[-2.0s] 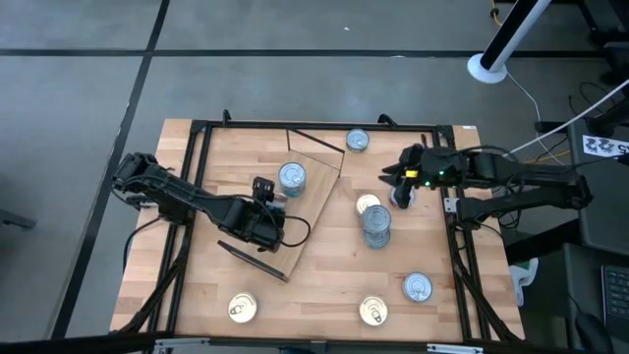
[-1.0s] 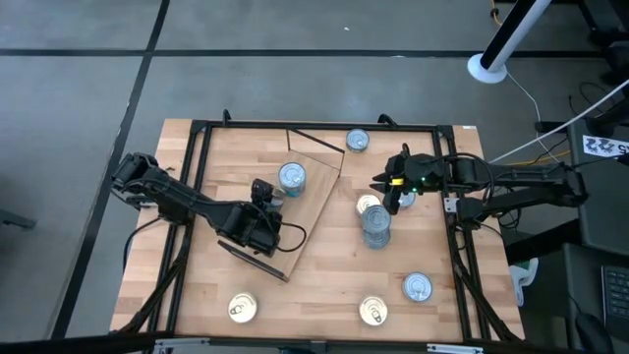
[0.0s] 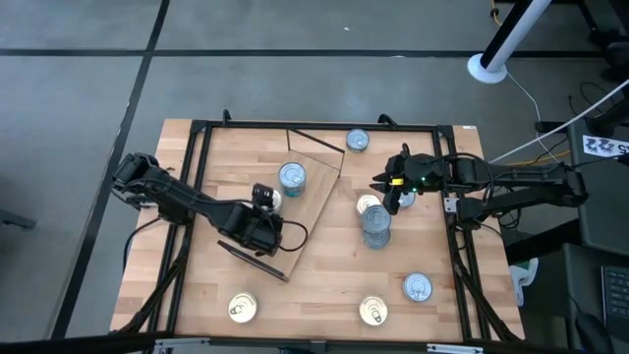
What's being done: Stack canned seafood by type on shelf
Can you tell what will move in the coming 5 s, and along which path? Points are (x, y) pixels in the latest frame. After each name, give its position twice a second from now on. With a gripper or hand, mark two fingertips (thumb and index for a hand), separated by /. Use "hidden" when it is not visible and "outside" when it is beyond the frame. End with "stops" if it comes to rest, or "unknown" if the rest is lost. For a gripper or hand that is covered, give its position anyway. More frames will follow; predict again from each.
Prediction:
human hand: outside outside outside outside outside outside (405, 351)/(408, 341) (404, 350)/(405, 337) (402, 344)/(406, 333) (398, 337)/(405, 328) (397, 336)/(403, 328)
robot's left gripper: (271, 201)/(267, 217) (271, 200)/(267, 216) (268, 192)/(269, 210) (252, 162)/(258, 180) (254, 150)/(259, 166) (251, 145)/(257, 161) stops
robot's right gripper: (370, 185)/(373, 179) (370, 185)/(373, 179) (370, 185)/(373, 178) (374, 170)/(378, 164) (375, 143)/(385, 133) (365, 143)/(371, 133) (365, 151)/(367, 140) stops

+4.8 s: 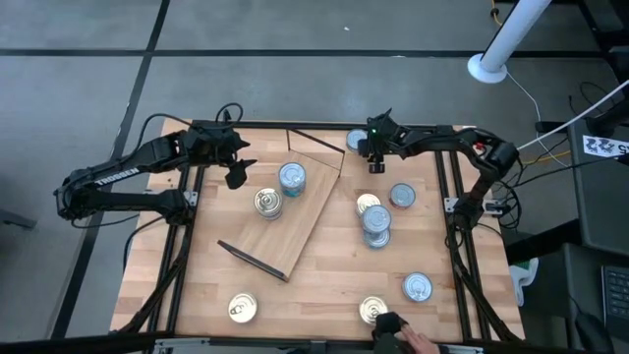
silver-lidded can: (357, 141) (357, 141) (361, 139) (365, 138) hidden hidden hidden hidden hidden (363, 176) (347, 182)
human hand: (396, 335)/(403, 326) (398, 338)/(404, 329) (402, 343)/(405, 333) (405, 346)/(406, 336) (407, 347)/(408, 337) (409, 349)/(411, 341) outside outside outside outside outside
robot's right gripper: (365, 153)/(365, 143) (367, 151)/(367, 146) (368, 151)/(368, 151) (369, 150)/(369, 150) (371, 145)/(371, 145) (376, 149)/(376, 149) (373, 157)/(373, 157) (374, 158)/(374, 158) (373, 172)/(373, 172) (368, 185)/(368, 185) (354, 194)/(354, 194)

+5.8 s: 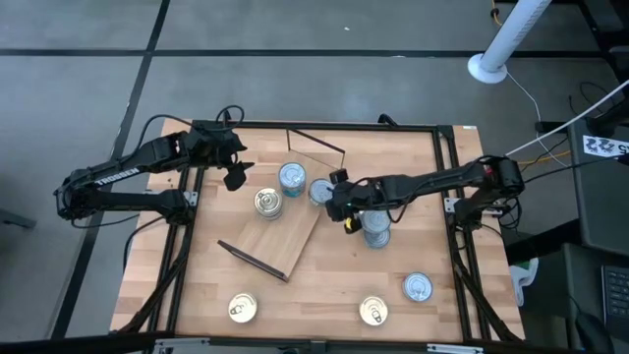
robot's right gripper: (328, 202)/(328, 202) (323, 204)/(323, 204) (322, 199)/(322, 199) (321, 203)/(321, 201) (323, 206)/(320, 198) (329, 202)/(326, 193) (349, 198)/(347, 188) (379, 200)/(380, 190) (383, 211)/(383, 201) (381, 209)/(381, 200) (378, 208)/(378, 199)

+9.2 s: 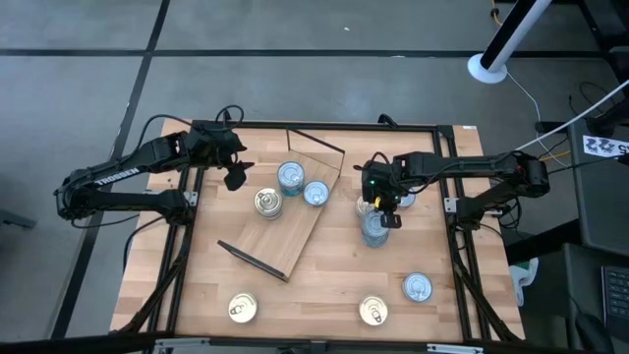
silver-lidded can: (375, 224) (375, 223) (372, 221) (358, 218) (344, 215) (333, 202) (324, 193) (320, 193) stops
robot's right gripper: (376, 210)/(376, 210) (376, 209)/(376, 209) (373, 207)/(373, 207) (358, 203)/(358, 203) (346, 200)/(346, 200) (335, 189)/(335, 189) (328, 181)/(328, 181) (324, 180)/(324, 180) (323, 180)/(323, 180) (322, 178)/(322, 175) (325, 179)/(326, 174)

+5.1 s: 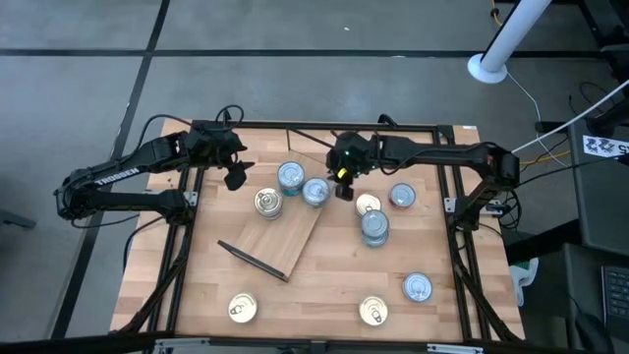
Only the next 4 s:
robot's left gripper: (248, 149)/(255, 164) (257, 148)/(262, 164) (265, 163)/(268, 181) (286, 179)/(286, 199) (289, 183)/(290, 203) stops
robot's right gripper: (329, 179)/(330, 173) (338, 172)/(339, 166) (349, 180)/(349, 174) (371, 204)/(370, 198) (390, 209)/(389, 203) (385, 207)/(386, 201) (376, 204)/(380, 190) (376, 210)/(380, 195) (381, 216)/(384, 202)

